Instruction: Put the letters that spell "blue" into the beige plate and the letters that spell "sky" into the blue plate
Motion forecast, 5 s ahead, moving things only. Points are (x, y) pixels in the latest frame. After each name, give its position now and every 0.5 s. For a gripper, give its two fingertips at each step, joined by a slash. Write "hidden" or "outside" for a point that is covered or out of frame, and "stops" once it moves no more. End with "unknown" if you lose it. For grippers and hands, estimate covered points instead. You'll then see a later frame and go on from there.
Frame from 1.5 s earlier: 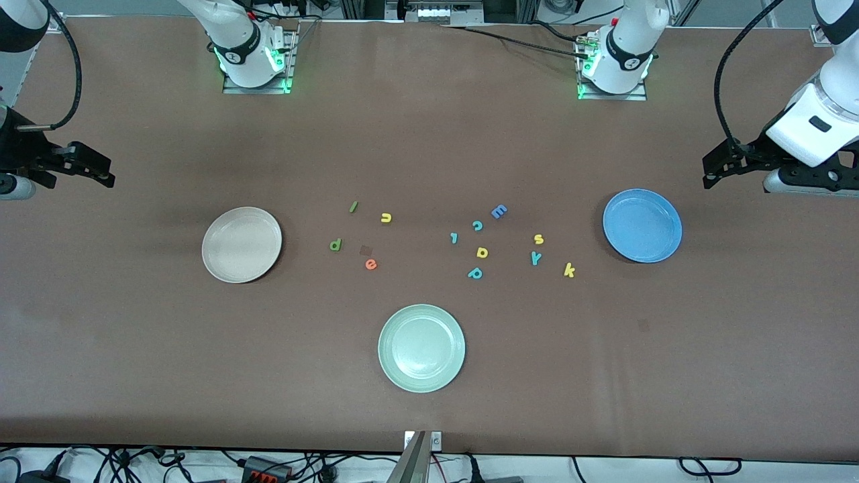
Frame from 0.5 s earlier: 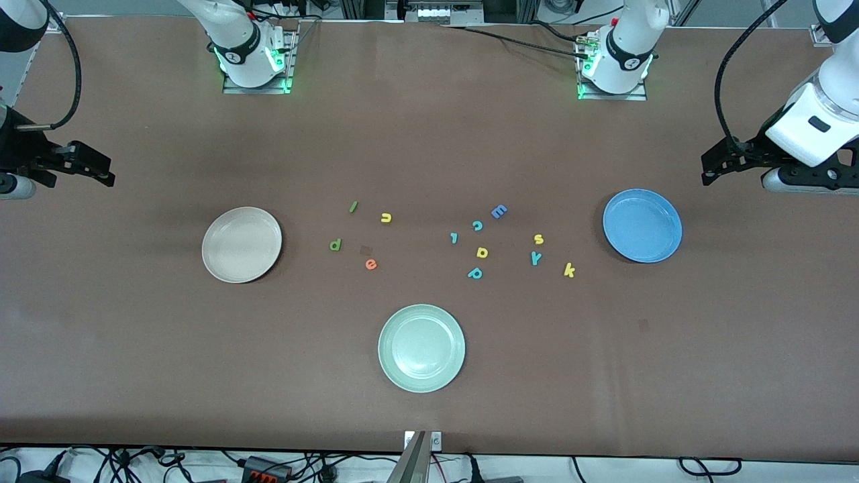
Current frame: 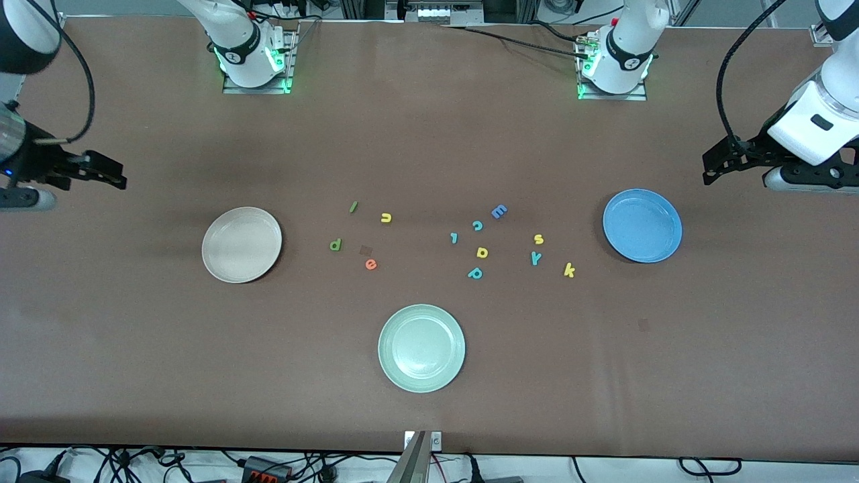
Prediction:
robot's left gripper: (707, 181)/(762, 183) (706, 179)/(761, 181) (690, 171)/(742, 174) (634, 211)/(677, 216) (578, 241)/(618, 246) (532, 249)/(568, 249) (531, 245)/(563, 246) (530, 244)/(551, 244) (535, 244)/(543, 244) (548, 235)/(556, 235) (620, 232)/(629, 231)
robot's right gripper: (72, 186)/(122, 185) (163, 218)/(205, 212) (234, 238)/(273, 227) (270, 253)/(306, 243) (305, 251)/(340, 247) (318, 251)/(346, 249) (325, 249)/(347, 248) (332, 249)/(342, 248) (307, 259)/(317, 259) (243, 251)/(253, 251) (233, 247)/(255, 248)

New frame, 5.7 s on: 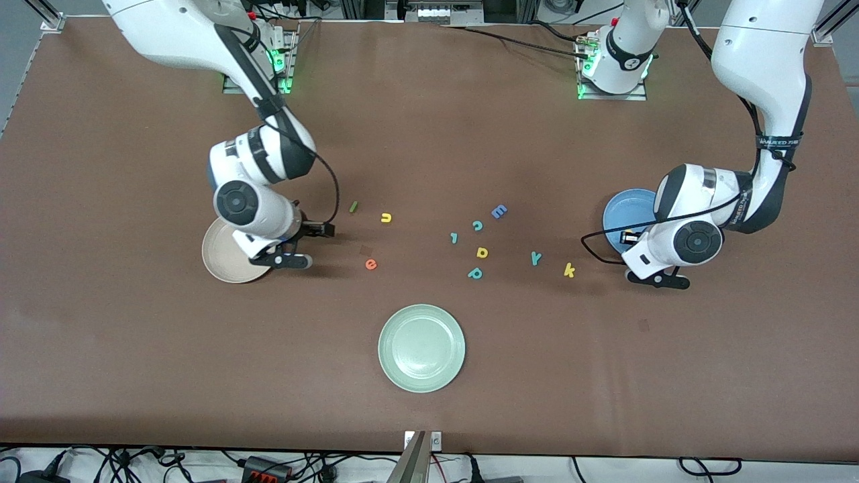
green letter l: (353, 207) hidden hidden hidden hidden hidden hidden hidden (272, 241) hidden (272, 241)
robot's left gripper: (629, 240)/(654, 243) (572, 257)/(609, 269) (528, 252)/(559, 263) (526, 252)/(548, 260) (525, 251)/(545, 259) (530, 253)/(540, 257) (537, 258)/(546, 261) (614, 245)/(624, 248) (635, 229)/(651, 232) (593, 249)/(631, 262) (553, 266)/(588, 281)
robot's right gripper: (291, 231)/(326, 234) (328, 208)/(358, 214) (339, 206)/(362, 212) (346, 207)/(358, 210) (351, 209)/(354, 210) (312, 235)/(315, 236) (250, 235)/(253, 236) (255, 235)/(259, 236) (242, 243)/(271, 248) (305, 226)/(342, 226) (349, 216)/(383, 218)

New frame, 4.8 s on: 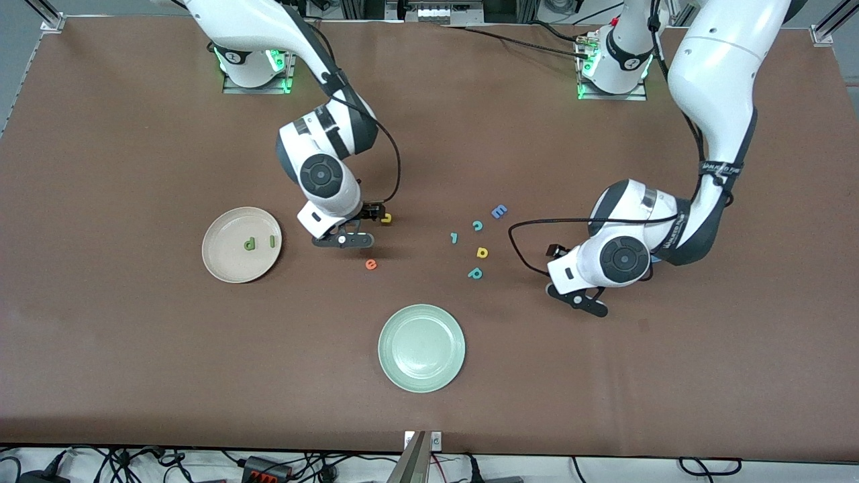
yellow letter u: (385, 217) hidden hidden hidden hidden hidden hidden hidden hidden hidden (231, 233)
robot's left gripper: (559, 256)/(594, 271) (551, 268)/(585, 282) (550, 267)/(582, 280) (561, 267)/(578, 274) (566, 270)/(574, 273) (612, 248)/(621, 251) (612, 209)/(634, 220) (631, 217)/(665, 233) (641, 229)/(684, 237) (668, 218)/(719, 220) (709, 175)/(764, 171)
robot's right gripper: (336, 217)/(371, 217) (368, 212)/(397, 214) (373, 217)/(399, 219) (377, 217)/(396, 219) (380, 219)/(390, 220) (336, 237)/(346, 238) (253, 238)/(263, 239) (221, 231)/(234, 232) (229, 249)/(264, 251) (296, 258)/(333, 258) (335, 263)/(369, 251)

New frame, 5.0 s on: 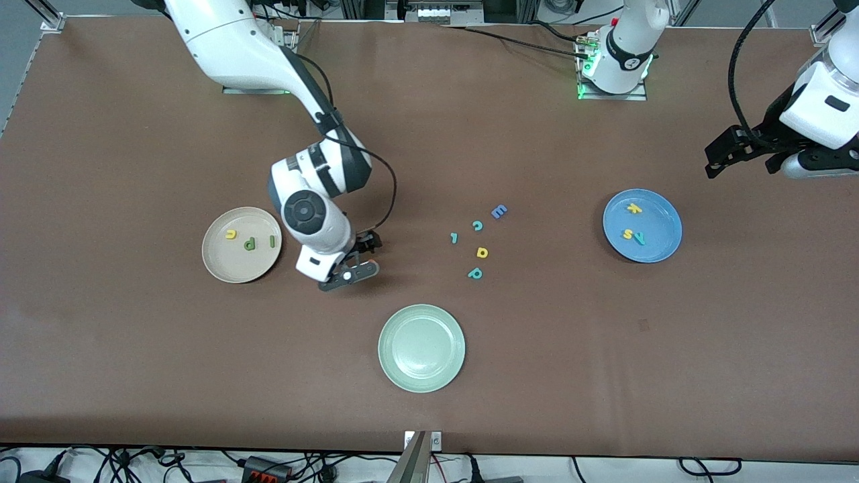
robot's left gripper: (709, 175)/(764, 171) (688, 181)/(742, 179) (710, 189)/(764, 184) (729, 211)/(782, 204) (728, 211)/(782, 205) (733, 212)/(788, 204) (731, 212)/(786, 205) stops
robot's right gripper: (336, 263)/(370, 250) (361, 267)/(386, 254) (364, 269)/(384, 259) (364, 269)/(382, 260) (367, 268)/(377, 263) (338, 274)/(348, 271) (265, 249)/(275, 248) (244, 222)/(254, 222) (247, 229)/(262, 228) (187, 233)/(231, 231) (107, 229)/(156, 233)

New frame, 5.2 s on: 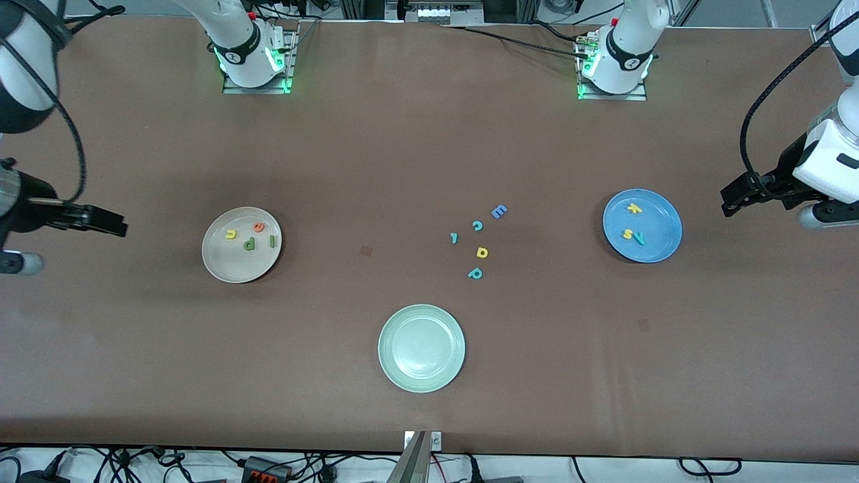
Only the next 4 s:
robot's right gripper: (72, 225)/(124, 231) (21, 205)/(75, 210) (27, 196)/(82, 200) (51, 179)/(103, 182) (51, 166)/(104, 168) stops

